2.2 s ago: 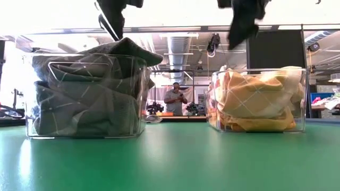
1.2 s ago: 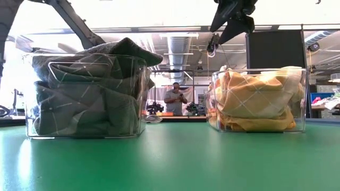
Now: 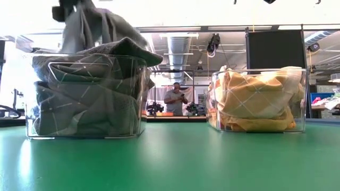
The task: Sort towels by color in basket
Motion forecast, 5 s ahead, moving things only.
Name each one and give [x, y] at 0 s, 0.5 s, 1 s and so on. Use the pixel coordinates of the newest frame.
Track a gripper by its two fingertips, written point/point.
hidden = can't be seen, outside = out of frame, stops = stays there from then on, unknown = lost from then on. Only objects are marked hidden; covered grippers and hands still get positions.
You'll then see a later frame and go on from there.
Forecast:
gray towel: [102, 52] [103, 17] [109, 20] [104, 33] [95, 46] [90, 49] [88, 46] [101, 44] [118, 49] hidden hidden
clear bin of gray towels: [87, 95] [87, 95] [87, 95] [87, 95] [87, 95] [87, 95] [87, 95] [87, 95] [84, 95] [78, 95] [74, 95]
left gripper: [88, 17]/[92, 17] outside [98, 13]/[102, 12] [96, 29]/[100, 27] [93, 48]/[99, 47] [68, 57]/[79, 55] [27, 59]/[47, 55] [61, 49]/[75, 45] [96, 58]/[103, 56] [82, 85]/[89, 85] [94, 70]/[100, 68]
right gripper: outside outside outside outside [148, 5]/[151, 14] [154, 9]/[157, 18] [164, 15]/[167, 24] [167, 10]/[170, 19] [166, 9]/[169, 18] [164, 10]/[168, 19] [164, 12]/[168, 21]

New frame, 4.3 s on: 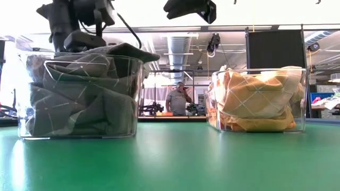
gray towel: hidden hidden hidden [88, 60] [90, 70] hidden hidden hidden hidden hidden hidden
clear bin of gray towels: [80, 95] [75, 95] [71, 95] [66, 95] [66, 95] [85, 97] [118, 100] [133, 100] stops
left gripper: [78, 91]/[84, 91] [89, 76]/[96, 75] [101, 61]/[107, 59] [113, 46]/[119, 42] [78, 88]/[84, 88] [97, 88]/[103, 88] [126, 93]/[132, 93] [138, 93]/[143, 93] [142, 68]/[147, 66] [159, 28]/[162, 18] [152, 28]/[155, 17]
right gripper: [164, 10]/[168, 18] [164, 11]/[168, 20] [164, 13]/[168, 22] [165, 15]/[168, 23] [166, 15]/[171, 24] [166, 13]/[171, 23] [245, 41]/[250, 47] [230, 84]/[236, 86] [215, 67]/[220, 69] [219, 37]/[222, 41] [236, 28]/[237, 32]

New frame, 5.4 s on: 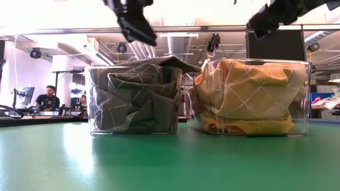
left gripper: [156, 46]/[156, 37] [105, 63]/[107, 61] [87, 38]/[89, 35] [82, 30]/[83, 27] [84, 42]/[86, 39] [87, 55]/[88, 52] [87, 57]/[89, 54] stops
right gripper: [248, 23]/[250, 28] [251, 21]/[252, 30] [275, 13]/[276, 20] [282, 3]/[283, 6] [274, 19]/[275, 22] [267, 34]/[268, 38] [267, 43]/[268, 47] stops

